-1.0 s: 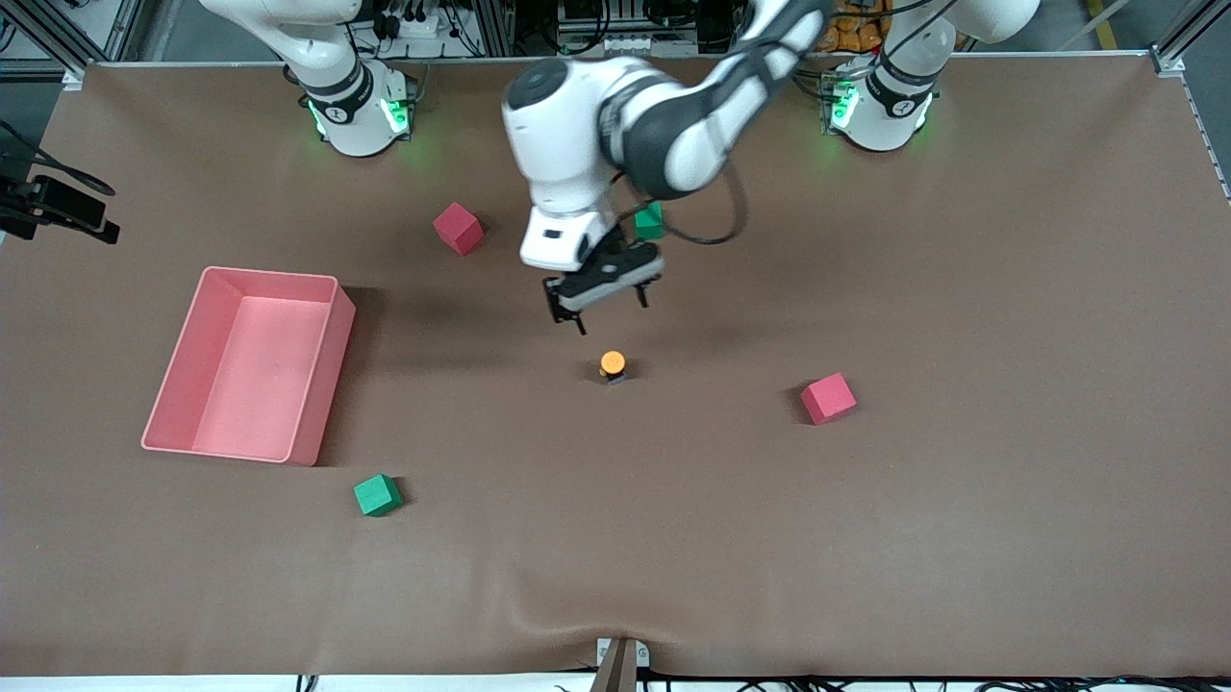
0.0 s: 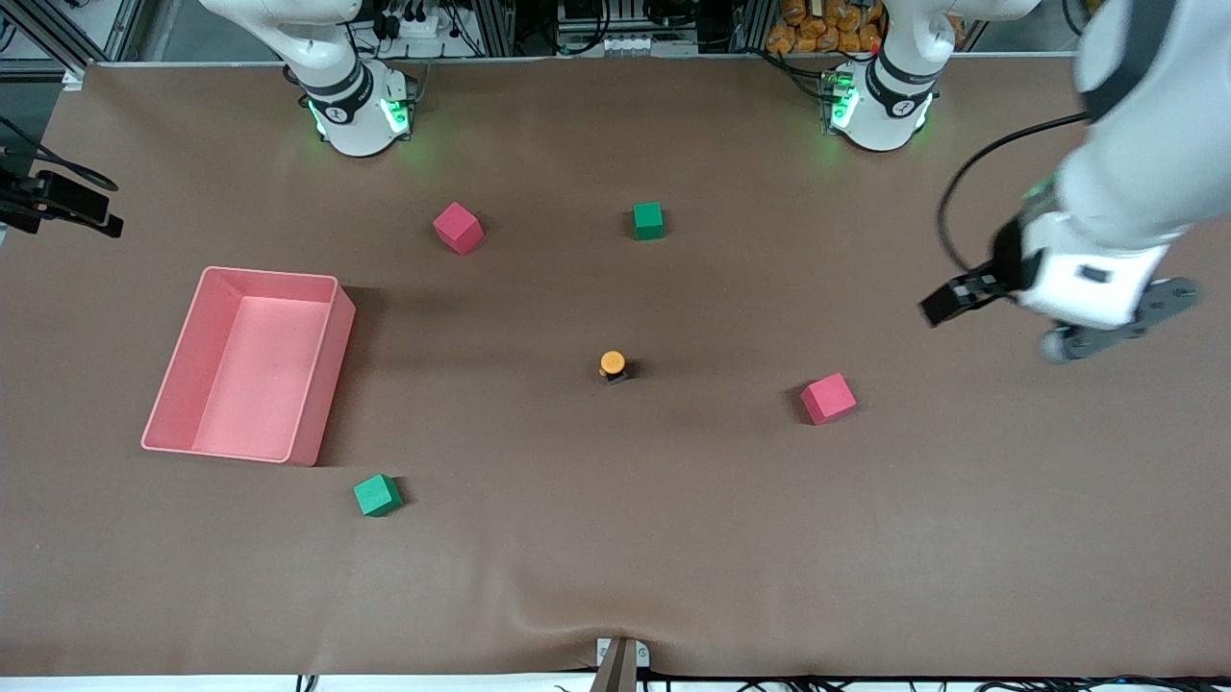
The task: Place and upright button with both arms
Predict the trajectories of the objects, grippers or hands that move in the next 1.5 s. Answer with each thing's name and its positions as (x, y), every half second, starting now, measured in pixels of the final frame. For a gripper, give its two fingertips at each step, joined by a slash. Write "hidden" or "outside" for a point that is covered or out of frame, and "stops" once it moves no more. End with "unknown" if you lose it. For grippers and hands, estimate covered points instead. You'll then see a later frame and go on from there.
robot's left gripper: (933, 319)/(1002, 286) (1027, 259)/(1105, 239) (1035, 248)/(1114, 234) (1048, 259)/(1129, 246)

